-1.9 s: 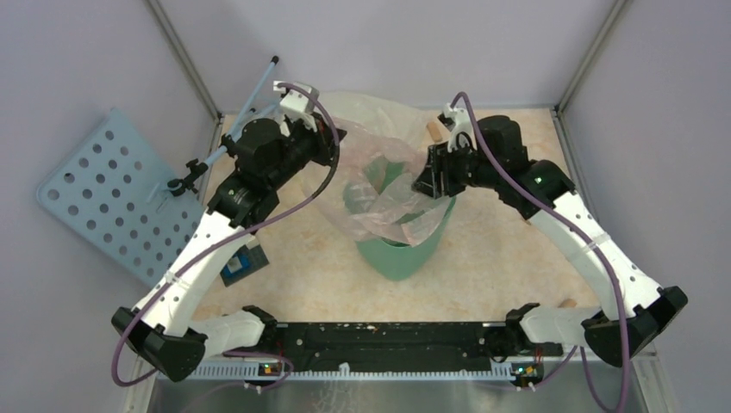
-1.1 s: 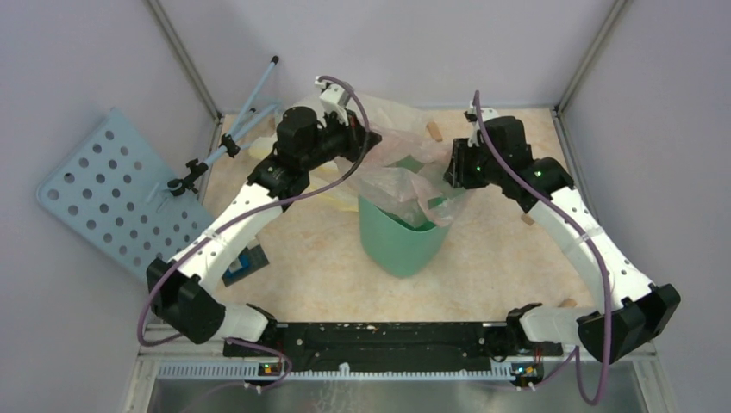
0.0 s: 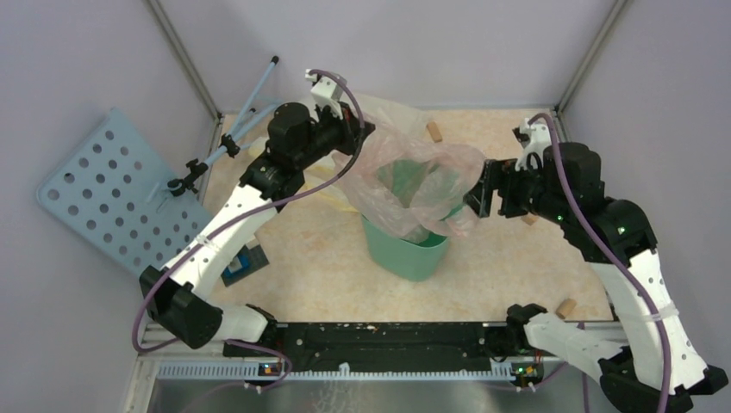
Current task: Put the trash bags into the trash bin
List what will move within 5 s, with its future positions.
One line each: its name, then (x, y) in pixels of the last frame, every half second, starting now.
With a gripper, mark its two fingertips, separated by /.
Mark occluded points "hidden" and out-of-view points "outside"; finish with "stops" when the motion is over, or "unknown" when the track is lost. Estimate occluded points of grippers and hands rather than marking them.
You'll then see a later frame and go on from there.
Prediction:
pink translucent trash bag: (410, 183) (412, 180) (412, 180) (412, 179) (414, 180) (415, 180) (420, 182) (425, 185) (426, 188) stops
robot's left gripper: (374, 125)/(374, 125) (360, 122)/(369, 126) (323, 136)/(354, 150) (291, 132)/(329, 147) (300, 135)/(336, 153) (341, 126)/(364, 143) (364, 132)/(364, 132) (382, 153)/(382, 153) (387, 157)/(387, 157) (383, 152)/(383, 152) (376, 147)/(376, 147)
robot's right gripper: (465, 195)/(495, 191) (471, 203)/(471, 203) (478, 203)/(478, 203) (480, 204)/(480, 204) (482, 205)/(482, 205) (482, 207)/(482, 207) (494, 205)/(494, 205) (505, 199)/(530, 198) (473, 182)/(500, 160) (393, 192)/(409, 176) (377, 179)/(401, 168)

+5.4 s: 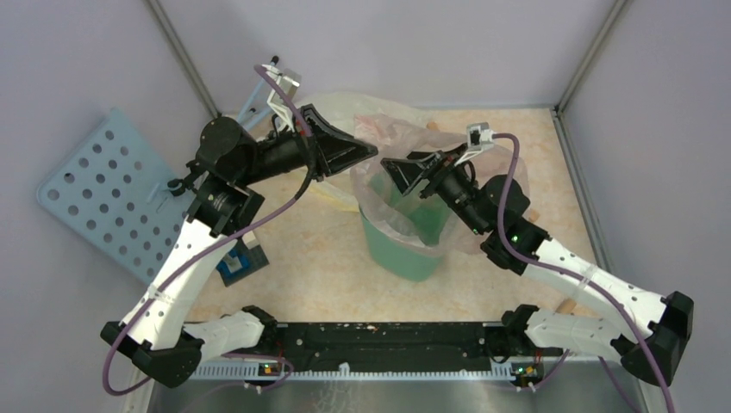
pink translucent trash bag: (431, 188) (432, 191) (432, 200) (431, 199) (426, 198) (423, 197) (419, 192) (412, 188) (409, 191) stops
robot's left gripper: (377, 147)/(377, 147) (379, 151)/(379, 151) (384, 166)/(384, 166) (380, 173)/(380, 173) (378, 174)/(378, 174) (364, 161)/(364, 161) (349, 153)/(349, 153) (333, 147)/(333, 147) (310, 156)/(310, 156) (325, 189)/(325, 189) (332, 194)/(338, 194)
robot's right gripper: (384, 159)/(405, 153) (406, 154)/(406, 154) (430, 182)/(430, 182) (423, 203)/(423, 203) (416, 202)/(417, 202) (405, 186)/(426, 177) (469, 192)/(504, 186) (475, 214)/(485, 212) (486, 229)/(491, 228) (480, 232)/(486, 231) (471, 224)/(491, 222)

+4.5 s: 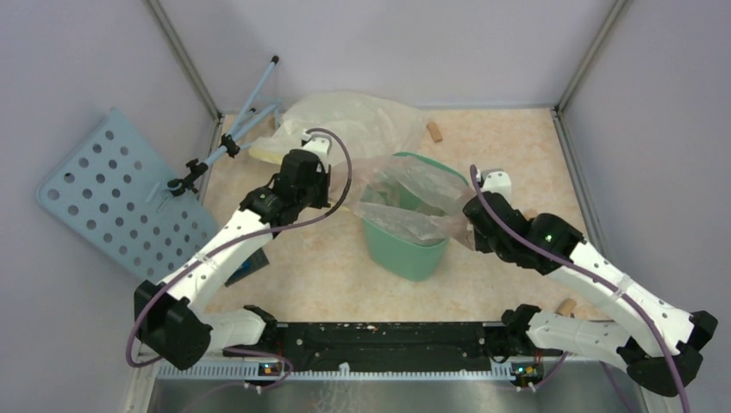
pink translucent trash bag: (409, 199) (410, 196) (411, 194) (417, 196) (419, 197) (418, 197) (415, 193) (410, 185) (409, 183) (407, 184) (407, 193)
robot's left gripper: (326, 190)/(326, 190) (331, 192)/(338, 193) (307, 170)/(337, 174) (346, 180)/(364, 186) (374, 191)/(407, 191) (358, 201)/(394, 187) (342, 210)/(368, 198) (349, 203)/(349, 203) (348, 193)/(348, 193) (343, 202)/(343, 202) (345, 221)/(345, 221)
robot's right gripper: (479, 233)/(485, 232) (471, 222)/(492, 220) (467, 201)/(501, 191) (446, 178)/(480, 160) (439, 169)/(471, 150) (430, 176)/(458, 154) (436, 168)/(456, 155) (454, 146)/(458, 144) (459, 155)/(464, 153) (453, 158)/(462, 157) (444, 170)/(458, 168)

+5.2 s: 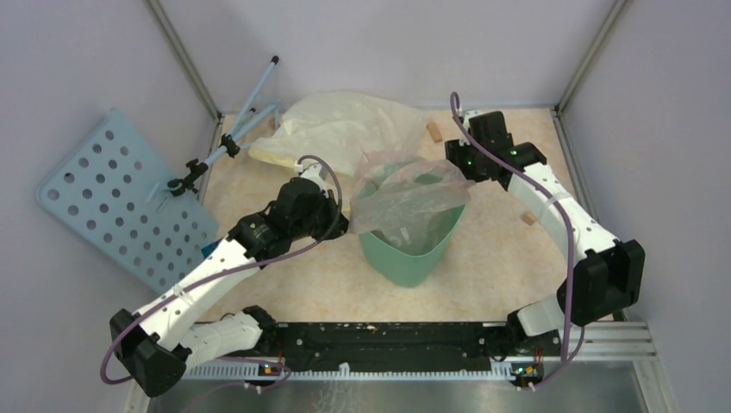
green trash bin: (409, 222) (409, 226) (409, 226) (409, 226) (409, 226) (409, 226) (405, 223) (401, 220) (398, 216) (398, 209) (400, 208)
robot's left gripper: (351, 225)/(351, 225) (346, 217)/(348, 217) (320, 202)/(348, 207) (339, 158)/(371, 177) (361, 146)/(388, 170) (369, 154)/(389, 173) (375, 164)/(387, 176) (378, 167)/(378, 167) (376, 155)/(376, 155) stops
robot's right gripper: (448, 178)/(461, 176) (457, 176)/(478, 173) (468, 176)/(499, 172) (471, 164)/(501, 159) (449, 165)/(470, 149) (433, 171)/(450, 152) (441, 177)/(447, 167) (445, 173)/(445, 173) (448, 203)/(448, 203) (442, 257)/(444, 252) (449, 253)/(469, 239)

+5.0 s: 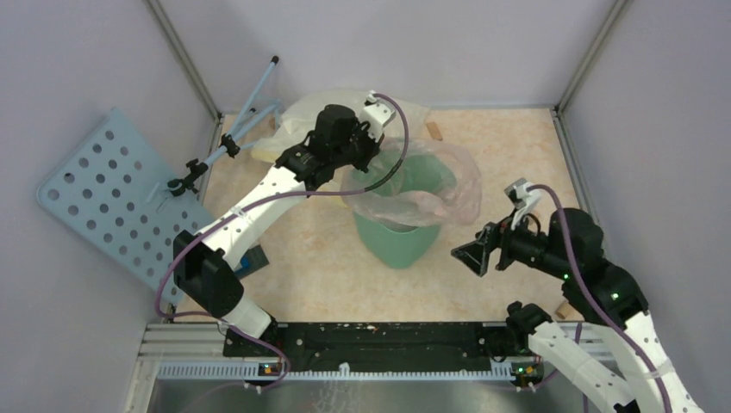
pink translucent trash bag: (412, 184) (413, 181) (411, 182) (409, 182) (409, 184) (409, 186) (409, 188) (409, 196) stops
robot's right gripper: (452, 248)/(474, 234) (463, 228)/(483, 208) (441, 170)/(458, 150) (423, 177)/(433, 157) (422, 190)/(429, 172) (420, 176)/(420, 176) (433, 227)/(433, 227) (425, 269)/(425, 269) (421, 271)/(421, 271) (412, 275)/(412, 275) (429, 259)/(429, 259)

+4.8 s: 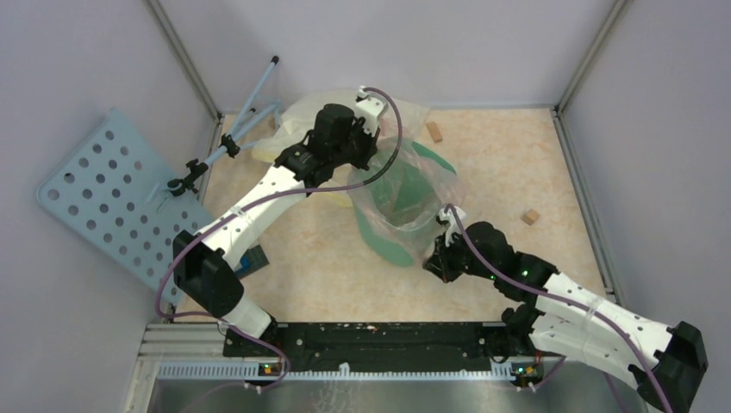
robot's left gripper: (375, 149)/(375, 149) (366, 151)/(379, 160) (349, 138)/(377, 154) (313, 138)/(342, 142) (323, 145)/(348, 147) (338, 147)/(352, 148) (339, 156)/(339, 156) (337, 177)/(337, 177) (338, 181)/(338, 181) (337, 187)/(337, 187) (317, 167)/(327, 167)
robot's right gripper: (423, 264)/(423, 264) (437, 245)/(446, 239) (452, 223)/(467, 216) (454, 202)/(476, 195) (464, 194)/(466, 193) (465, 192)/(465, 192) (472, 187)/(472, 187) (481, 179)/(481, 179) (470, 187)/(471, 187) (460, 203)/(477, 202) (482, 198)/(509, 198)

